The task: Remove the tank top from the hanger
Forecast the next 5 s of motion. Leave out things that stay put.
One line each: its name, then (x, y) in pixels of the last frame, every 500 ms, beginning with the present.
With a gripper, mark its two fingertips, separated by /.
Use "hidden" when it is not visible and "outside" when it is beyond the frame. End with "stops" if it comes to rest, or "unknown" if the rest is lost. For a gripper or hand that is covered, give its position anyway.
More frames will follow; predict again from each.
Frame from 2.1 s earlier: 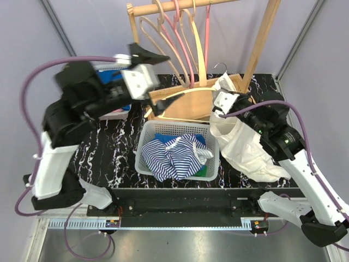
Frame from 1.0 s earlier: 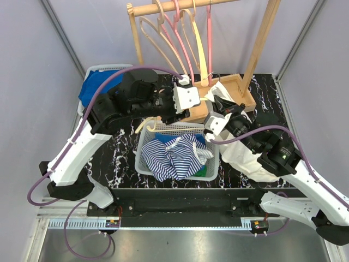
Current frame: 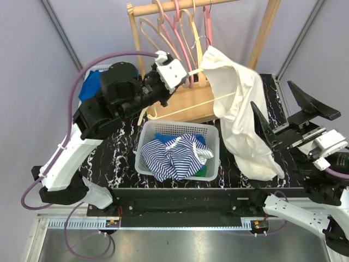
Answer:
white tank top: (243, 114) (219, 83) (172, 80) (160, 72) (161, 92) (176, 122) (180, 124) (181, 123) (184, 121) (189, 126) (185, 129)
cream hanger with metal hook: (194, 87) (168, 64) (121, 52) (108, 44) (130, 70) (156, 95) (161, 97) (161, 95) (163, 98) (170, 109) (167, 109)
robot's left gripper: (184, 77)/(184, 79) (140, 59)/(141, 61) (87, 61)/(90, 62) (40, 32)/(44, 34) (104, 76)/(106, 78) (134, 97)/(135, 98) (140, 94)/(141, 95) (143, 91)/(144, 93) (140, 94)/(141, 95) (145, 106)/(146, 108) (133, 102)/(134, 103)
robot's right gripper: (250, 100)/(284, 80) (238, 94)/(270, 77) (222, 87)/(252, 66) (214, 90)/(241, 67) (215, 97)/(241, 72) (202, 118)/(221, 95) (193, 122)/(212, 107) (216, 110)/(217, 109) (233, 103)/(233, 103) (254, 76)/(254, 76) (253, 88)/(255, 87)

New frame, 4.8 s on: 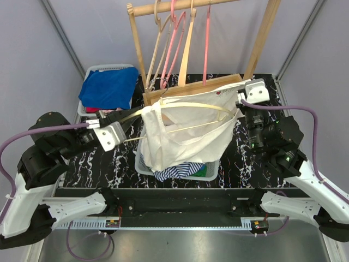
white tank top: (188, 129) (181, 131) (177, 147) (176, 152) (176, 149) (176, 150) (176, 148) (175, 146) (174, 143) stops
cream hanger with metal hook: (172, 116) (162, 101) (168, 127) (171, 131) (169, 126) (170, 130) (176, 123) (178, 112) (173, 106) (170, 109) (181, 117)
robot's left gripper: (142, 109)/(143, 111) (127, 98)/(129, 100) (134, 119)/(135, 120) (152, 122)/(152, 124) (145, 117)/(146, 119) (146, 119)/(147, 120) (138, 91)/(153, 121) (134, 98)/(150, 125) (144, 109)/(158, 130) (159, 108)/(165, 117) (154, 107)/(154, 107)
robot's right gripper: (250, 80)/(252, 80) (229, 98)/(244, 93) (232, 127)/(252, 101) (195, 141)/(201, 113) (197, 145)/(200, 120) (195, 131)/(195, 130) (198, 130)/(199, 128) (200, 117)/(201, 116) (198, 110)/(198, 109) (194, 116)/(195, 115) (204, 121)/(204, 120)

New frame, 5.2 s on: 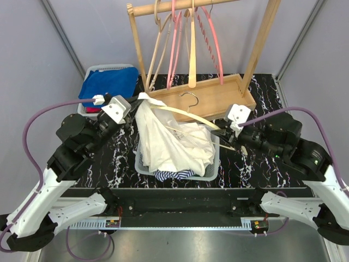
white tank top: (171, 142) (167, 136) (171, 141) (175, 147) (178, 152) (180, 155) (176, 159) stops
cream hanger with metal hook: (188, 121) (210, 122) (233, 107) (256, 92) (275, 79) (272, 80) (263, 77) (250, 59) (245, 48) (233, 35) (231, 36)
robot's left gripper: (144, 96)/(144, 96) (135, 76)/(135, 76) (154, 107)/(154, 107) (172, 129)/(172, 129) (175, 150)/(175, 150) (174, 141)/(177, 160) (168, 128)/(174, 150) (150, 82)/(164, 111) (111, 64)/(137, 87) (117, 70)/(143, 87) (117, 75)/(142, 92)
robot's right gripper: (213, 129)/(213, 128) (238, 135)/(239, 134) (263, 132)/(264, 131) (273, 109)/(275, 108) (289, 99)/(291, 99) (274, 98)/(275, 98) (269, 90)/(270, 90) (251, 70)/(252, 69) (253, 50)/(254, 50) (240, 40)/(241, 39) (234, 39)/(235, 39)

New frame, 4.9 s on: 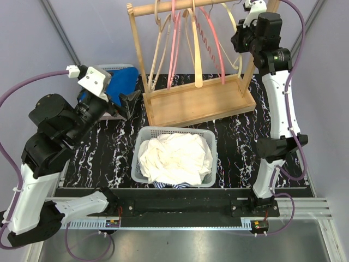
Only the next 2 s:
robot's left gripper: (115, 74)/(141, 90) (133, 84)/(155, 99) (140, 68)/(163, 82) (137, 88)/(157, 101) (127, 101)/(148, 113)
robot's right gripper: (234, 39)/(235, 39) (233, 57)/(243, 55) (246, 62)/(271, 60) (240, 96)/(262, 95) (234, 98)/(254, 98)

